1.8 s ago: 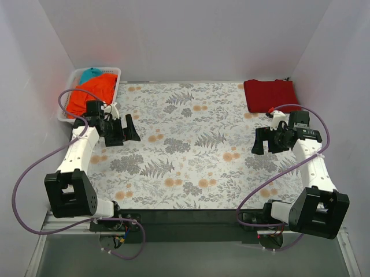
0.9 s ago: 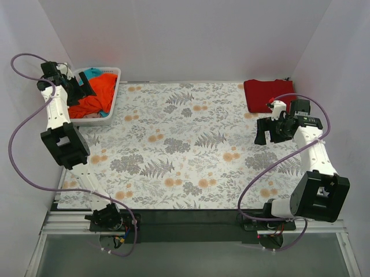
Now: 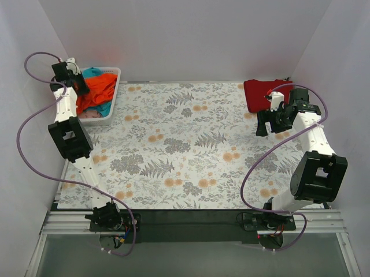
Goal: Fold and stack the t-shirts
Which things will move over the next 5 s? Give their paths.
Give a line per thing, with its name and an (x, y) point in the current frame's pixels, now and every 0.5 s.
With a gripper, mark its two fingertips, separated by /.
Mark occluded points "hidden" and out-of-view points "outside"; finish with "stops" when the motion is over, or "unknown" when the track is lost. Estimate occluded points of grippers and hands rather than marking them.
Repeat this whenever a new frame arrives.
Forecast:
orange t-shirt: (94, 91) (96, 76) (116, 89) (155, 131) (180, 121) (194, 134) (197, 149) (192, 157) (185, 153) (192, 150) (198, 153)
robot's left gripper: (88, 90)/(90, 89) (75, 56)/(77, 56) (88, 39)/(90, 39) (150, 105)/(151, 106) (180, 72)/(181, 73) (134, 131)/(143, 135) (150, 155)/(160, 159) (156, 151)/(166, 151) (164, 131)/(165, 131) (194, 151)/(195, 153) (159, 141)/(167, 146)
robot's right gripper: (257, 134)/(273, 129) (256, 132)/(272, 126) (257, 129)/(273, 122) (260, 136)/(277, 127) (256, 136)/(271, 126) (241, 138)/(253, 126) (221, 149)/(229, 139) (218, 170)/(219, 169) (213, 159)/(215, 153) (229, 125)/(234, 121) (220, 138)/(224, 134)

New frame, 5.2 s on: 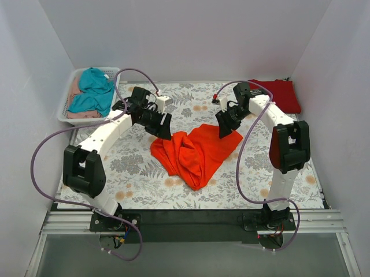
orange t-shirt: (197, 152) (197, 152) (197, 153) (204, 170) (205, 170) (205, 170) (203, 169) (202, 168) (200, 155) (195, 134) (191, 152)
robot's left gripper: (163, 134)/(171, 138) (169, 132)/(178, 134) (154, 130)/(154, 130) (140, 162)/(141, 162) (139, 159)/(141, 159) (140, 155)/(141, 155) (137, 140)/(138, 140) (137, 141)/(138, 141) (131, 134)/(132, 134) (122, 120)/(123, 120) (122, 165)/(123, 165)
robot's right gripper: (219, 138)/(223, 134) (207, 138)/(212, 133) (219, 137)/(219, 137) (237, 175)/(243, 168) (216, 143)/(221, 139) (209, 148)/(209, 148) (214, 134)/(221, 127) (203, 152)/(209, 147) (211, 132)/(211, 132) (237, 113)/(237, 113) (248, 170)/(248, 170)

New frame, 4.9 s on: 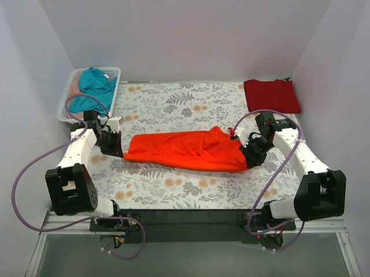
orange t-shirt: (190, 150) (194, 157) stops
robot's left gripper: (122, 156)/(123, 156) (120, 165)/(129, 169) (129, 147)/(135, 148) (132, 148)/(136, 147) (131, 147)/(136, 147) (131, 149)/(135, 149) (130, 150)/(135, 149) (130, 150)/(135, 149) (130, 150)/(135, 150) (130, 150)/(135, 150) (123, 150)/(128, 150)
robot's right gripper: (248, 166)/(248, 166) (244, 176)/(248, 166) (233, 156)/(237, 152) (237, 151)/(242, 145) (243, 161)/(247, 156) (244, 164)/(247, 160) (244, 163)/(247, 160) (242, 163)/(244, 159) (243, 167)/(247, 162) (244, 167)/(247, 161) (247, 162)/(247, 162)

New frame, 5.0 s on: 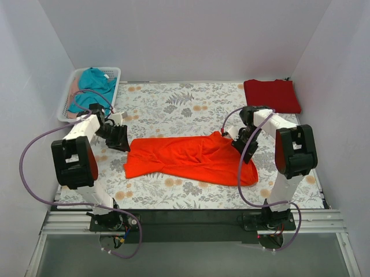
orange t-shirt: (195, 158) (195, 158) (195, 158) (195, 158) (195, 151) (190, 114) (197, 104) (212, 137) (202, 161) (194, 163) (193, 162)
robot's left gripper: (125, 151)/(130, 150) (117, 161)/(124, 161) (121, 164)/(126, 164) (124, 167)/(128, 166) (120, 140)/(121, 140) (101, 80)/(103, 80) (65, 68)/(67, 69) (60, 62)/(63, 63) (121, 115)/(122, 115) (137, 102)/(138, 102) (132, 112)/(139, 112)
robot's right gripper: (246, 163)/(247, 163) (248, 161)/(248, 161) (247, 162)/(247, 162) (247, 162)/(247, 162) (246, 142)/(246, 142) (268, 76)/(268, 76) (338, 71)/(338, 71) (350, 61)/(350, 61) (265, 115)/(265, 115) (253, 107)/(254, 107) (255, 117)/(262, 111)

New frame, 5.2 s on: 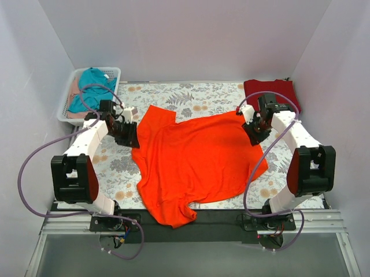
orange t-shirt: (193, 162) (193, 162) (190, 150) (190, 148) (190, 148) (190, 148) (189, 149) (192, 150) (192, 150) (188, 135) (187, 133)
robot's left gripper: (135, 146)/(139, 146) (133, 157)/(136, 157) (126, 136)/(130, 135) (122, 145)/(131, 146) (122, 165)/(132, 165) (124, 165)/(133, 164) (125, 162)/(126, 162) (123, 149)/(130, 149) (131, 169)/(135, 169) (128, 138)/(133, 138) (140, 146)/(145, 148)
robot's right gripper: (252, 144)/(255, 142) (250, 159)/(251, 158) (245, 146)/(248, 144) (245, 145)/(252, 140) (244, 153)/(250, 149) (246, 154)/(247, 153) (263, 166)/(263, 166) (264, 159)/(273, 154) (251, 162)/(256, 159) (246, 139)/(252, 136) (247, 150)/(251, 147)

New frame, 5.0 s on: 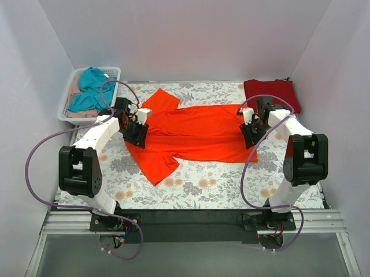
orange t-shirt: (187, 133) (187, 137) (188, 141) (188, 147) (187, 154) stops
robot's left gripper: (139, 145)/(144, 147) (138, 167)/(140, 169) (141, 160)/(143, 163) (135, 169)/(138, 171) (131, 183)/(135, 187) (141, 101)/(150, 103) (144, 103)/(152, 103) (144, 102)/(152, 103) (146, 104)/(155, 104) (152, 99)/(159, 100) (154, 98)/(161, 99)
robot's right gripper: (247, 148)/(251, 146) (249, 163)/(253, 161) (249, 158)/(253, 154) (247, 166)/(251, 162) (249, 175)/(255, 168) (242, 114)/(249, 110) (242, 114)/(247, 111) (242, 113)/(248, 110) (242, 111)/(242, 111) stops

